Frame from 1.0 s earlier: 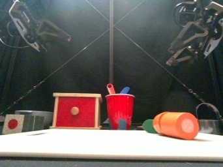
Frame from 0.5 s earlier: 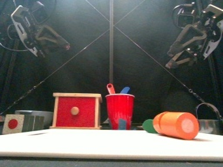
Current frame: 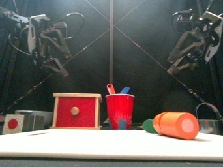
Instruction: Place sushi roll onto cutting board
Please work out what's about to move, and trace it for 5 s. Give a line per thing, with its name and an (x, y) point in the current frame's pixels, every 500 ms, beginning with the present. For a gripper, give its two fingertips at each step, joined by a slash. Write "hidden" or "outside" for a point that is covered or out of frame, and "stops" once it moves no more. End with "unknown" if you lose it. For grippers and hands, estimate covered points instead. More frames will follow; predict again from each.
toy sushi roll: (23, 124) (23, 124) (23, 124) (23, 124) (23, 124) (23, 124) (30, 119) (57, 96) (81, 97) (103, 112) (121, 124)
left gripper: (69, 57)/(67, 75) (70, 69)/(59, 91) (59, 69)/(48, 88) (48, 87)/(32, 99) (39, 103)/(19, 111) (33, 119)/(15, 121) (38, 117)/(22, 118) (65, 92)/(50, 94) (93, 90)/(72, 94) (120, 102)/(92, 108) (141, 112)/(107, 120)
right gripper: (169, 61)/(168, 72) (170, 64)/(170, 75) (171, 67)/(171, 77) (173, 69)/(173, 80) (174, 71)/(173, 81) (174, 72)/(174, 82) (174, 72)/(174, 83) (174, 72)/(174, 83) (176, 73)/(176, 83) (179, 73)/(179, 84) (182, 73)/(182, 84)

